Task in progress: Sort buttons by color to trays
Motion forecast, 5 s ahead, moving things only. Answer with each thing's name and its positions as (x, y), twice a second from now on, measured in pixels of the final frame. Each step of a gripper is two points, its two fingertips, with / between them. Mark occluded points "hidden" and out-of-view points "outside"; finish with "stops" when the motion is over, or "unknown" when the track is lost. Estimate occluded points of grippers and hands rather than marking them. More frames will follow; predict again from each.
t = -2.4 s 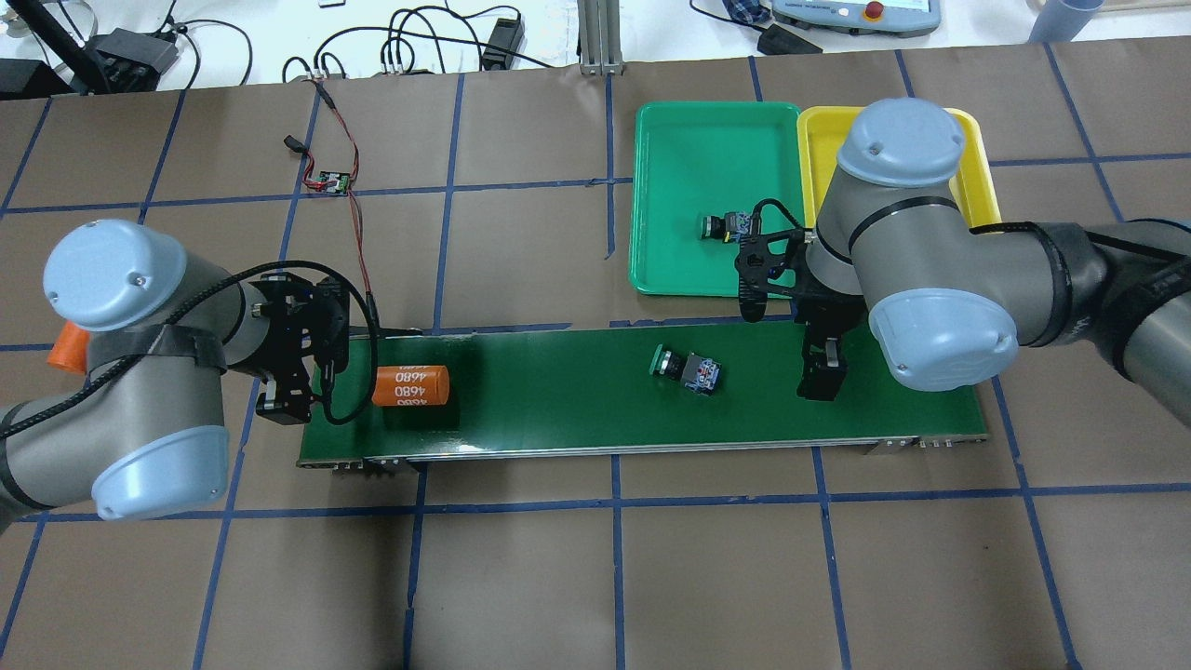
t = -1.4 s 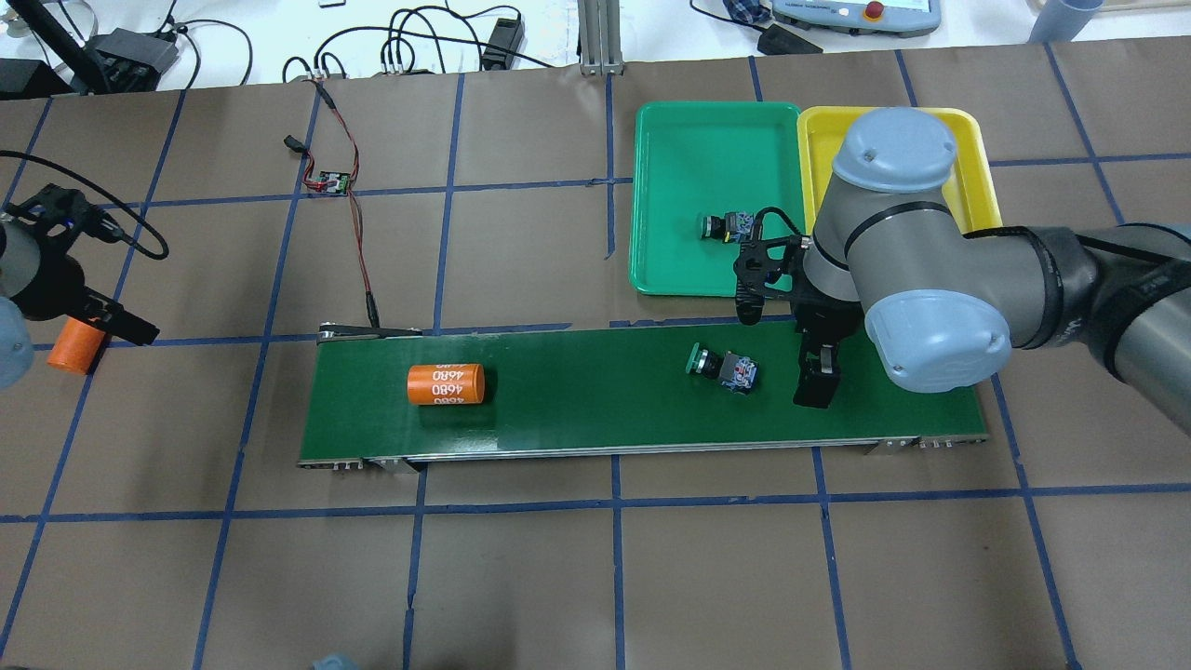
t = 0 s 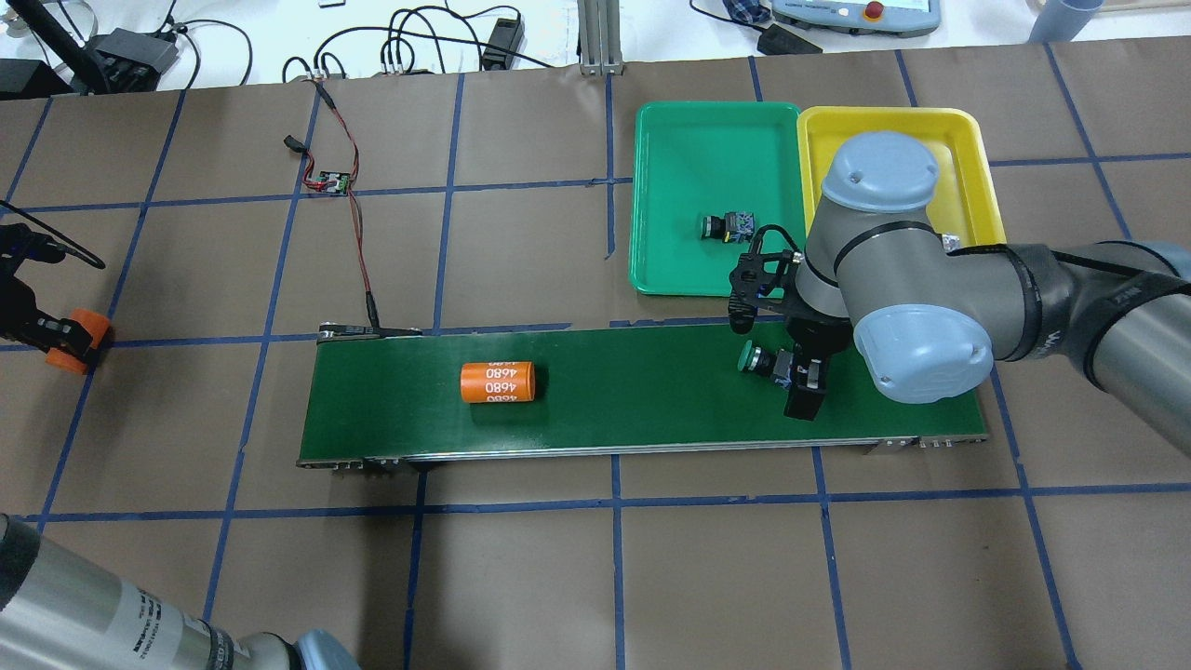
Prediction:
orange cylinder marked 4680: (497, 381) (515, 381) (533, 381) (551, 381) (570, 380) (588, 379) (607, 378) (625, 377) (641, 376) (661, 376) (681, 375)
plain orange cylinder: (78, 341) (85, 319) (135, 322) (225, 346) (314, 370) (380, 391) (391, 402) (403, 402) (420, 385) (440, 380) (459, 379)
green push button: (774, 363) (782, 370) (794, 344) (788, 300) (782, 256) (776, 232) (772, 246) stops
robot's left gripper: (53, 347)/(92, 355) (60, 322)/(89, 332) (117, 321)/(133, 346) (244, 342)/(246, 378) (339, 360)/(334, 398) (368, 369)/(362, 407) (376, 389)/(372, 428) (374, 346)/(368, 417) (344, 287)/(348, 361) (287, 257)/(332, 314) (288, 290)/(363, 310)
robot's right gripper: (795, 412)/(804, 350) (797, 405)/(803, 366) (815, 362)/(818, 334) (841, 243)/(841, 216) (806, 191)/(801, 165) (811, 209)/(801, 156) (852, 217)/(837, 149) (910, 226)/(903, 140) (890, 215)/(939, 140) (859, 198)/(956, 168) (844, 202)/(951, 204)

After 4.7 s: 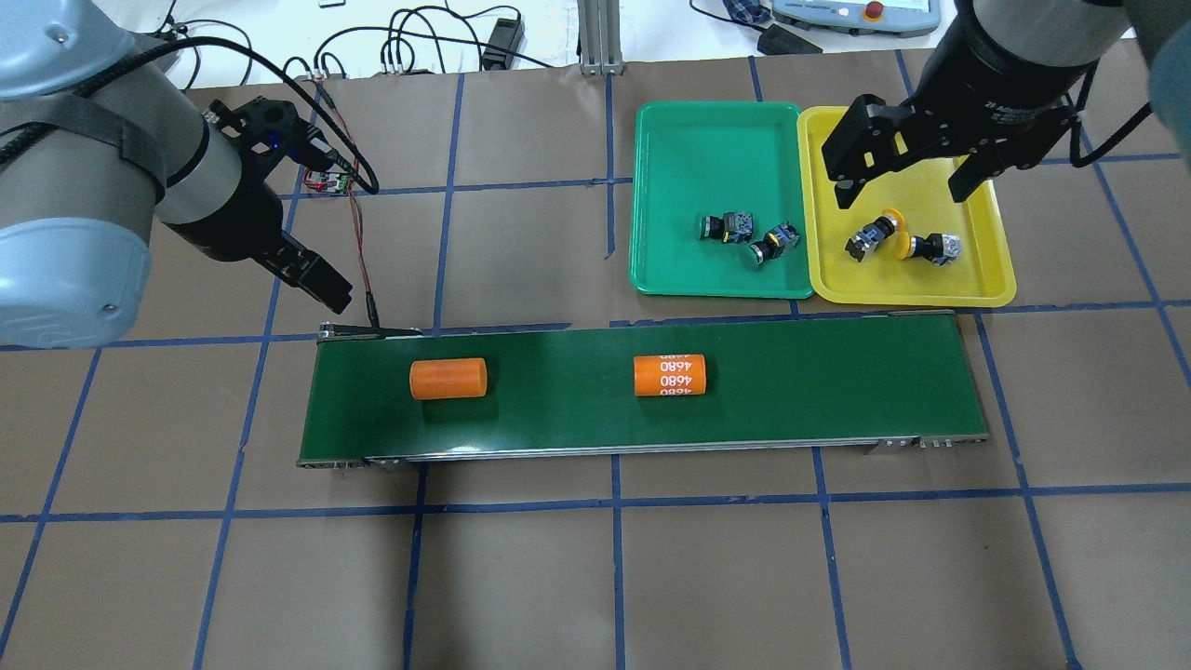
orange cylinder marked 4680: (670, 376) (689, 375) (706, 374) (722, 373) (745, 372) (765, 371) (784, 370) (803, 368) (822, 367) (839, 367) (857, 366)
plain orange cylinder: (449, 380) (466, 379) (482, 378) (499, 378) (522, 378) (540, 376) (558, 376) (578, 376) (597, 375) (614, 374) (632, 373)
robot's left gripper: (282, 265)/(343, 305) (293, 309)/(374, 320) (286, 318)/(372, 322) (268, 314)/(356, 319) (230, 262)/(322, 270) (244, 221)/(335, 229) (262, 228)/(353, 240) (274, 238)/(364, 246) (273, 228)/(366, 226) (275, 222)/(367, 220) (291, 223)/(382, 218)
robot's right gripper: (845, 198)/(950, 191) (851, 201)/(959, 204) (850, 188)/(958, 190) (848, 169)/(953, 171) (849, 153)/(953, 155) stops

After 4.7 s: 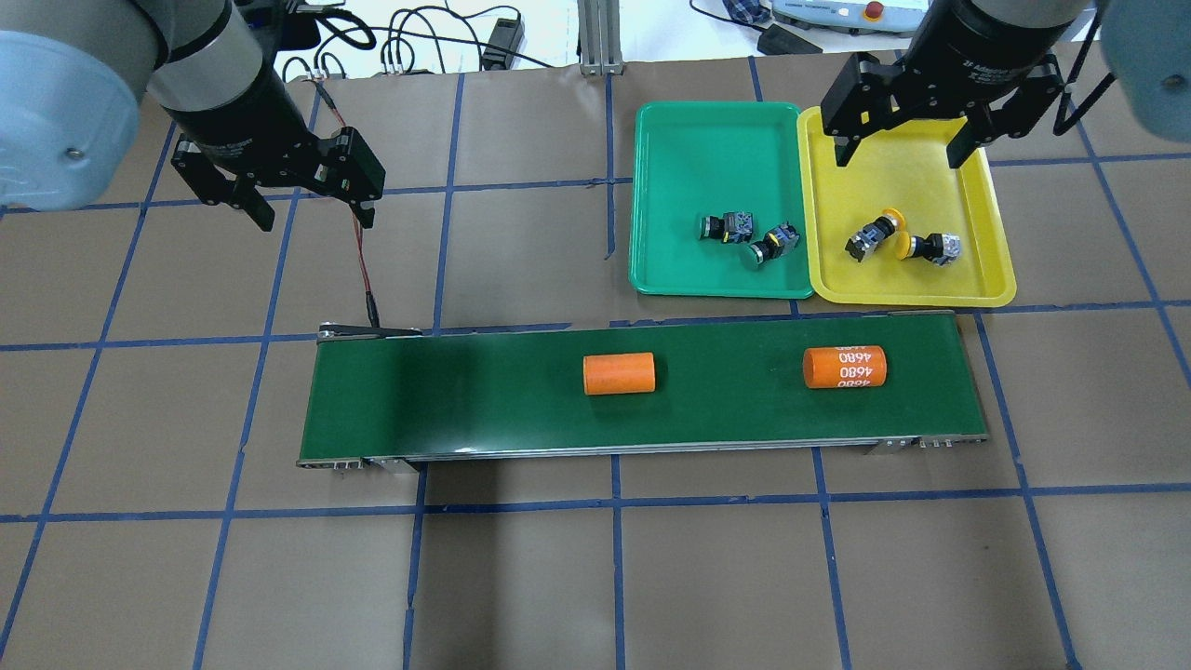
orange cylinder marked 4680: (845, 367) (867, 365) (888, 365) (907, 363) (929, 361) (949, 361) (969, 361) (1039, 381) (1056, 387) stops
plain orange cylinder: (620, 374) (641, 372) (663, 372) (680, 370) (702, 370) (722, 369) (739, 369) (757, 367) (775, 366) (793, 365) (811, 364)

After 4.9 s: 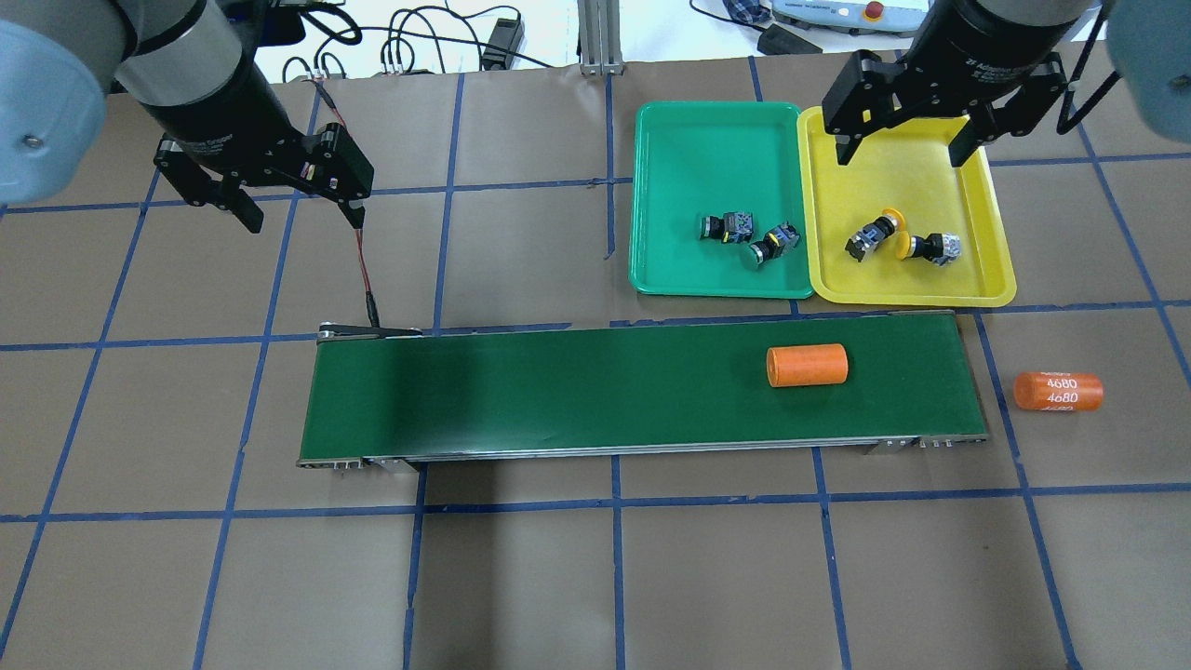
plain orange cylinder: (806, 365) (825, 363) (841, 363) (860, 363) (878, 361) (895, 360) (914, 359) (934, 359) (954, 357) (972, 356) (992, 372)

